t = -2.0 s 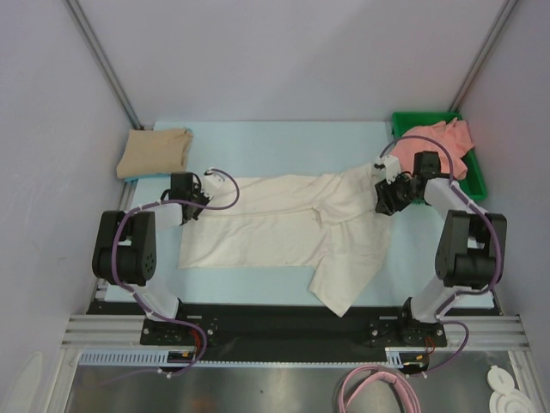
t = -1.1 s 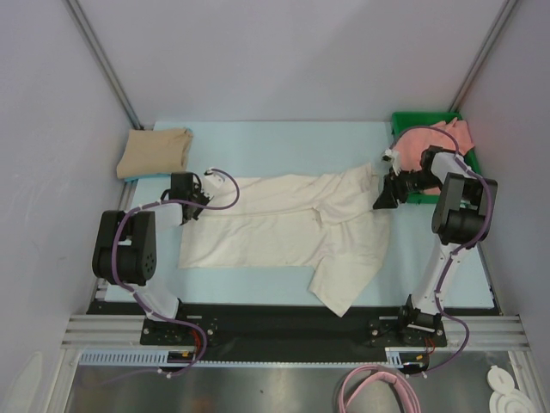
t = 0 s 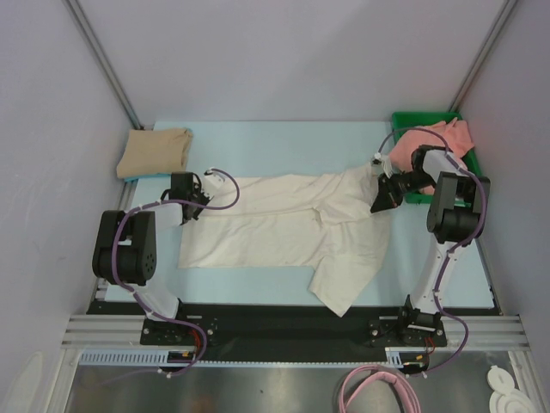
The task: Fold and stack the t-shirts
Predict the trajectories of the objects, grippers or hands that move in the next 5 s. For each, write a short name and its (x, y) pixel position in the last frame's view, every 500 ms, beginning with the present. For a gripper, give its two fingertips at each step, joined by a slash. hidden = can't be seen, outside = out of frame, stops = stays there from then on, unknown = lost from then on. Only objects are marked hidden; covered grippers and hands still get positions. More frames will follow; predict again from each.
robot's right gripper: (371, 211)/(371, 211) (370, 221)/(370, 221) (366, 210)/(366, 210) (362, 194)/(363, 192) (357, 215)/(361, 208) (350, 230)/(352, 224) (351, 222)/(353, 218) (350, 206)/(353, 201) (343, 214)/(346, 206) (335, 238)/(338, 227) (332, 229)/(336, 218)

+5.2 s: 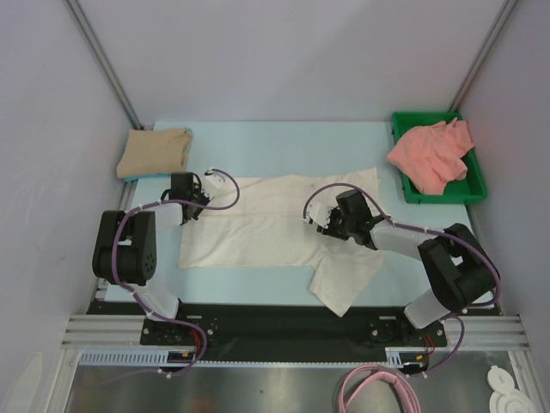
robot's right gripper: (331, 229)/(333, 221) (334, 214)/(334, 214) (331, 232)/(333, 223) (331, 226)/(332, 221) (332, 218)/(332, 218) (332, 222)/(335, 215) (327, 230)/(330, 221) (327, 230)/(330, 221) (330, 224)/(331, 224) (325, 208)/(325, 208) (327, 198)/(330, 190)

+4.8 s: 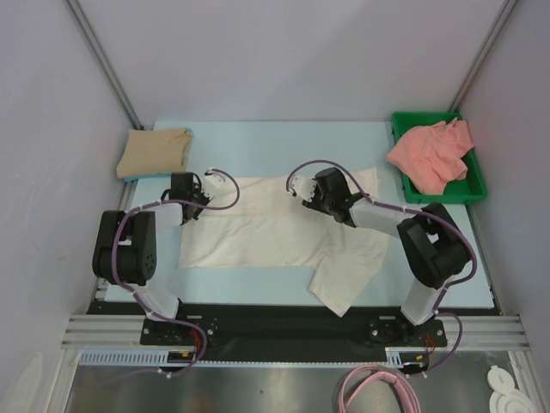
robot's right gripper: (323, 202)/(326, 193) (326, 207)/(327, 204) (336, 220)/(339, 212) (338, 213)/(342, 205) (341, 205)/(343, 201) (343, 198)/(343, 197) (350, 183)/(354, 178) (346, 195)/(349, 190) (344, 195)/(347, 191) (343, 188)/(347, 182) (342, 191)/(346, 185)

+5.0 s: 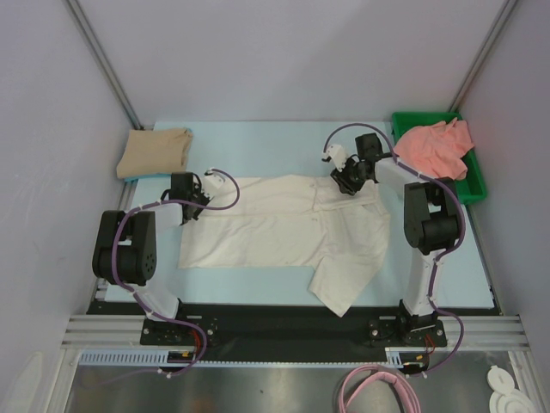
robot's left gripper: (197, 206)/(197, 206) (197, 206)/(197, 206) (197, 206)/(197, 206) (197, 206)/(197, 206) (197, 206)/(197, 206) (197, 206)/(197, 206) (197, 206)/(197, 206) (197, 206)/(197, 206) (197, 206)/(197, 206) (193, 191)/(199, 196) (191, 186)/(197, 190)
robot's right gripper: (342, 191)/(346, 185) (344, 190)/(344, 190) (349, 196)/(349, 196) (345, 221)/(347, 217) (339, 190)/(345, 183) (336, 197)/(341, 191) (337, 201)/(339, 199) (337, 210)/(337, 210) (334, 223)/(337, 219) (357, 185)/(364, 180) (365, 181)/(372, 177)

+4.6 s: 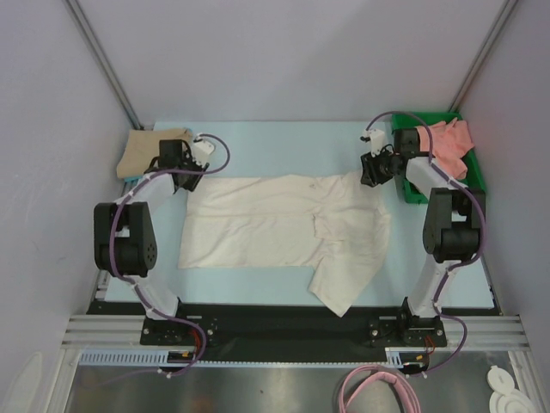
cream t-shirt: (297, 228) (296, 227) (295, 226) (294, 225) (293, 217) (292, 211) stops
robot's left gripper: (191, 178)/(198, 183) (192, 188)/(198, 191) (195, 189)/(196, 189) (195, 183)/(195, 183) (195, 172)/(195, 172) (190, 160)/(193, 161) (182, 169)/(201, 178) (185, 214)/(202, 223) (183, 211)/(199, 219) (182, 213)/(198, 220) (178, 214)/(194, 221)
robot's right gripper: (361, 182)/(369, 177) (369, 180)/(377, 176) (374, 178)/(376, 177) (375, 174)/(375, 174) (374, 165)/(374, 165) (373, 163)/(376, 162) (354, 184)/(370, 170) (343, 263)/(345, 251) (340, 284)/(337, 269) (336, 296)/(332, 283) (332, 288)/(332, 288)

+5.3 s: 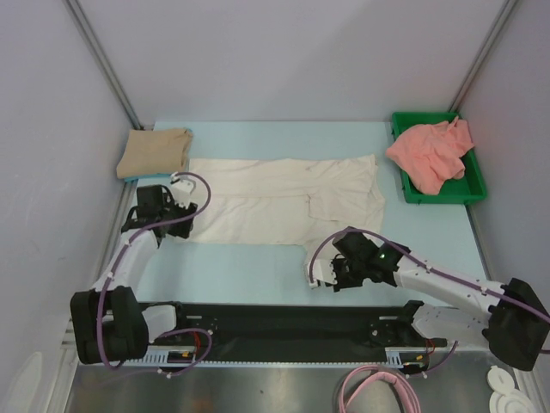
cream t-shirt: (291, 209) (291, 208) (291, 208) (291, 207) (287, 202) (286, 196) (287, 193) stops
robot's left gripper: (177, 221)/(192, 227) (170, 233)/(181, 236) (172, 240)/(182, 243) (178, 240)/(178, 240) (180, 240)/(180, 240) (174, 220)/(174, 220) (182, 199)/(182, 199) (178, 195)/(188, 199) (192, 204)/(197, 206) (187, 202)/(195, 205) (188, 202)/(189, 202)
robot's right gripper: (337, 280)/(337, 280) (343, 270)/(343, 270) (342, 270)/(342, 270) (346, 266)/(346, 266) (356, 225)/(356, 225) (358, 204)/(358, 204) (362, 181)/(362, 181) (357, 169)/(368, 158) (338, 184)/(346, 174) (331, 195)/(339, 184) (330, 195)/(338, 185)

